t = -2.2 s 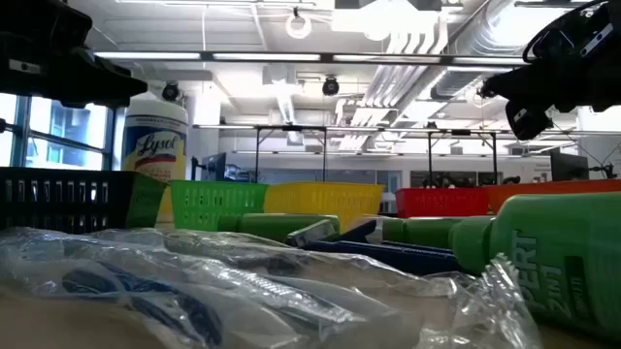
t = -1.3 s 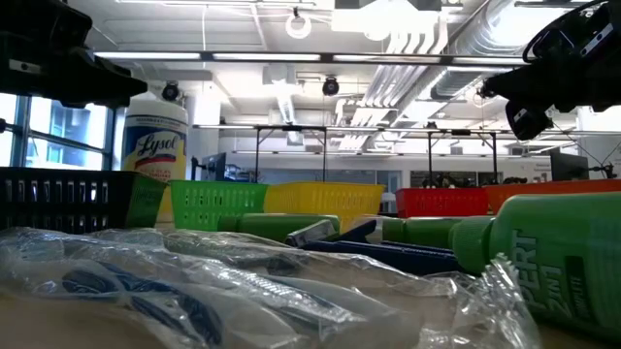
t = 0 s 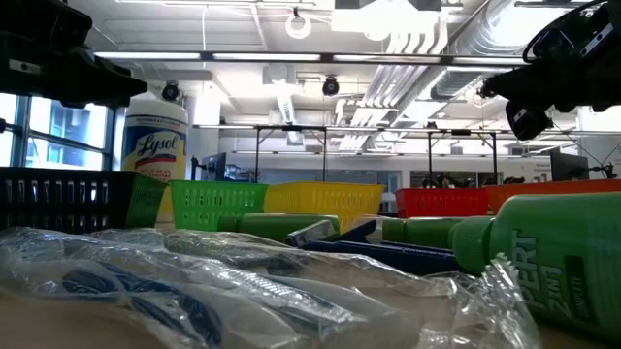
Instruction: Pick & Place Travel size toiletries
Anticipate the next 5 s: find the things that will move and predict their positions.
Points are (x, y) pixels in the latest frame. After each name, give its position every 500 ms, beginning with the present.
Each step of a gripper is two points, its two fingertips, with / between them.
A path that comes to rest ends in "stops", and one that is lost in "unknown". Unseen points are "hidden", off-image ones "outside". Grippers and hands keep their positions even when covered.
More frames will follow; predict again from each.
robot's left gripper: (143, 91)/(143, 91) (143, 91)/(143, 91) (143, 91)/(143, 91) (143, 91)/(143, 91) (143, 91)/(143, 91) (143, 91)/(143, 91) (143, 91)/(143, 91) (154, 46)/(154, 46) (221, 23)/(221, 23) (286, 103)/(286, 102) (290, 175)/(293, 170)
robot's right gripper: (488, 86)/(488, 86) (488, 86)/(488, 86) (488, 86)/(488, 86) (488, 86)/(488, 86) (488, 86)/(488, 86) (487, 83)/(487, 83) (487, 80)/(487, 80) (484, 78)/(484, 78) (483, 76)/(483, 76) (485, 78)/(485, 78) (493, 73)/(493, 73)

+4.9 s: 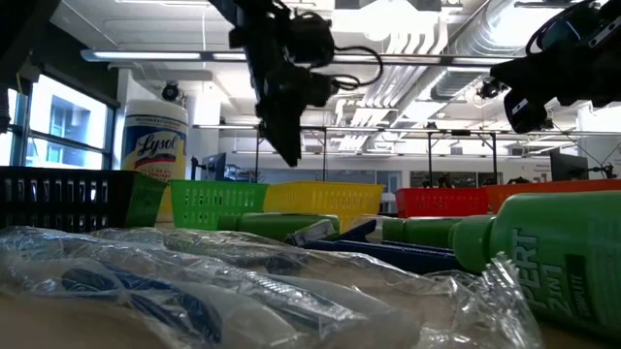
robot's left gripper: (290, 167)/(293, 161) (287, 191)/(292, 188) (295, 206)/(299, 204) (313, 201)/(313, 201) (319, 195)/(319, 195) (321, 194)/(321, 194) (316, 191)/(321, 191) (323, 114)/(325, 109) (301, 7)/(301, 6) outside (191, 44)/(191, 44)
robot's right gripper: (493, 73)/(493, 73) (489, 76)/(489, 76) (490, 80)/(490, 80) (490, 80)/(490, 80) (490, 81)/(490, 81) (490, 83)/(490, 83) (490, 84)/(490, 84) (490, 86)/(490, 86) (490, 87)/(490, 87) (487, 88)/(487, 88) (485, 96)/(485, 96)

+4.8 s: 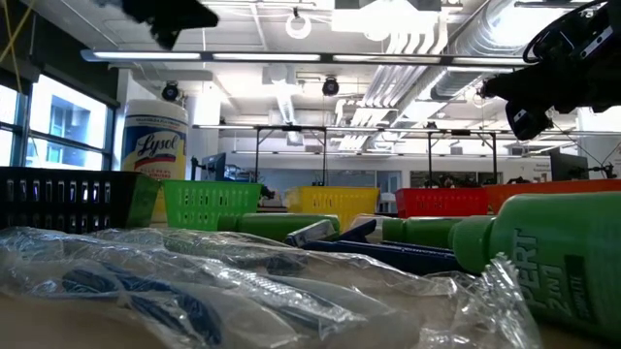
robot's left gripper: (213, 24)/(213, 24) (184, 38)/(184, 38) (194, 1)/(194, 1) (180, 49)/(180, 49) (173, 95)/(173, 95) (169, 100)/(169, 100) (169, 102)/(169, 102) (165, 105)/(165, 105) (167, 113)/(167, 113) (173, 91)/(173, 91) (173, 92)/(173, 92)
robot's right gripper: (488, 89)/(488, 89) (483, 97)/(483, 97) (489, 83)/(489, 83) (487, 80)/(487, 80) (486, 83)/(485, 83) (485, 78)/(485, 78) (485, 78)/(485, 78) (482, 80)/(482, 80) (483, 78)/(483, 78) stops

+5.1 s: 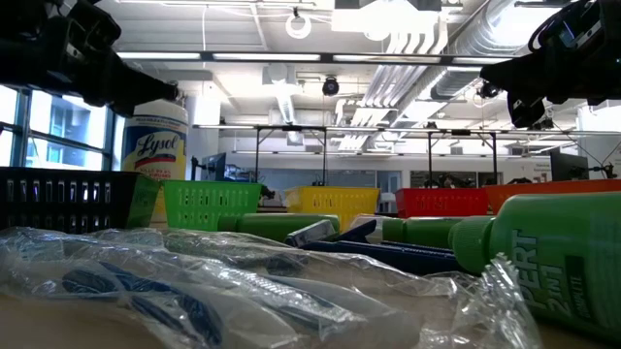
robot's left gripper: (173, 90)/(173, 90) (173, 91)/(173, 91) (174, 83)/(174, 83) (175, 81)/(175, 81) (177, 61)/(177, 61) (175, 82)/(175, 82) (179, 73)/(179, 73) (179, 79)/(179, 79) (178, 85)/(178, 85) (177, 88)/(177, 88) (177, 92)/(177, 92)
robot's right gripper: (482, 74)/(482, 74) (482, 74)/(482, 74) (482, 74)/(482, 74) (482, 73)/(482, 73) (483, 71)/(483, 71) (481, 67)/(481, 68) (450, 38)/(448, 44) (428, 31)/(425, 54) (456, 23)/(447, 92) outside/(504, 79) (577, 50)/(597, 159)

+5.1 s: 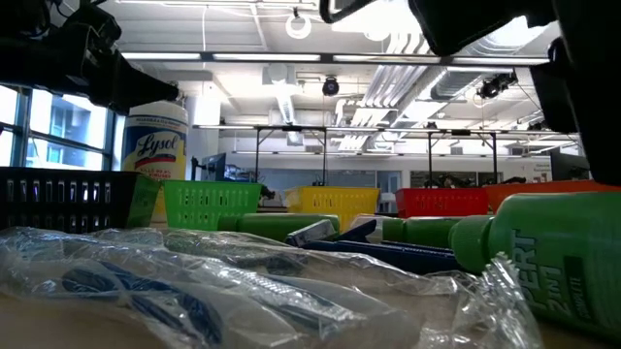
green Pert shampoo bottle: (553, 260) (493, 275) (433, 291) (374, 306) stops
green shampoo bottle: hidden hidden hidden (545, 248) (540, 247) (527, 238) (472, 97) hidden hidden hidden hidden
blue toothbrush in clear wrapper: (238, 296) (184, 293) (130, 290) (76, 287) stops
robot's right gripper: (579, 76)/(601, 180) (558, 237)/(593, 295) (473, 102)/(502, 145) (533, 220)/(555, 219) (525, 270)/(547, 263) (511, 265)/(519, 259) (455, 136)/(461, 147) outside outside outside outside

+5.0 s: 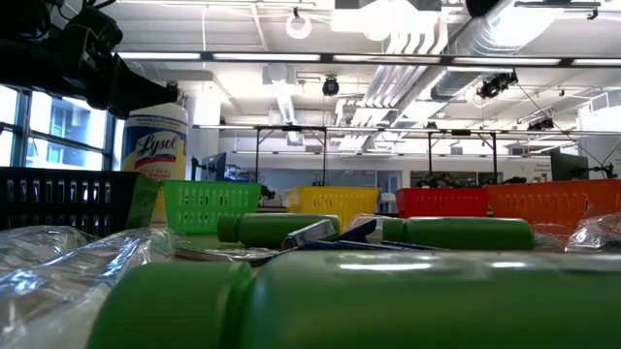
green shampoo bottle: hidden (484, 21) (487, 20) (484, 29) (476, 37) (462, 59) (459, 68) (449, 57) (416, 78) (372, 127) (328, 176)
robot's left gripper: (176, 97)/(176, 97) (176, 94)/(176, 94) (178, 86)/(178, 86) (179, 66)/(179, 66) (178, 55)/(178, 55) (177, 59)/(177, 59) (177, 54)/(177, 54) (177, 48)/(177, 48) stops
robot's right gripper: outside (478, 11)/(466, 25) (481, 9)/(468, 21) (477, 25)/(464, 35) (468, 34)/(457, 45) (452, 60)/(446, 69) (448, 72)/(442, 82) (443, 58)/(439, 69) (388, 46)/(389, 56) (335, 129)/(341, 136) (318, 180)/(327, 185)

